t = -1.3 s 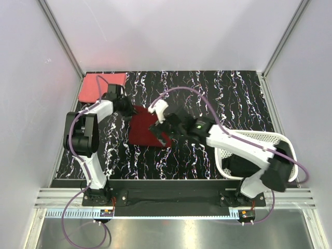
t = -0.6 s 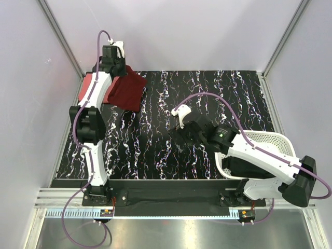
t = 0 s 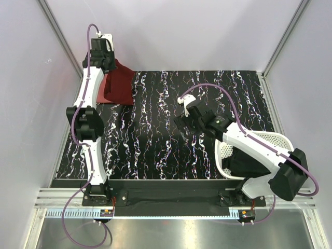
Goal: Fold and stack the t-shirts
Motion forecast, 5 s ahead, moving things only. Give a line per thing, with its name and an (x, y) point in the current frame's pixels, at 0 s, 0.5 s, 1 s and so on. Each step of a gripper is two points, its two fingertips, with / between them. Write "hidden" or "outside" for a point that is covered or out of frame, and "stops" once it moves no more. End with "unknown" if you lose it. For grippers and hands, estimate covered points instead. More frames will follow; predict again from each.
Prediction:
dark red folded t-shirt: (118, 84) (119, 80) (114, 79) (113, 81) (110, 82) (107, 83) (105, 85) stops
left gripper: (116, 66)/(113, 68) (115, 64)/(112, 66) (110, 63)/(107, 65) (109, 65)/(107, 67) (105, 67)/(103, 69) (101, 69)/(99, 71) (96, 72)/(93, 75) (97, 67)/(89, 73) (93, 68)/(86, 75) (93, 76)/(88, 83) (96, 71)/(89, 79)
right gripper: (175, 122)/(184, 135) (175, 118)/(183, 131) (174, 115)/(182, 128) (174, 112)/(182, 125) (171, 108)/(179, 121) (167, 103)/(175, 117) (164, 100)/(172, 113) (168, 100)/(176, 116) (168, 96)/(176, 112) (165, 94)/(171, 108) (170, 99)/(176, 112)

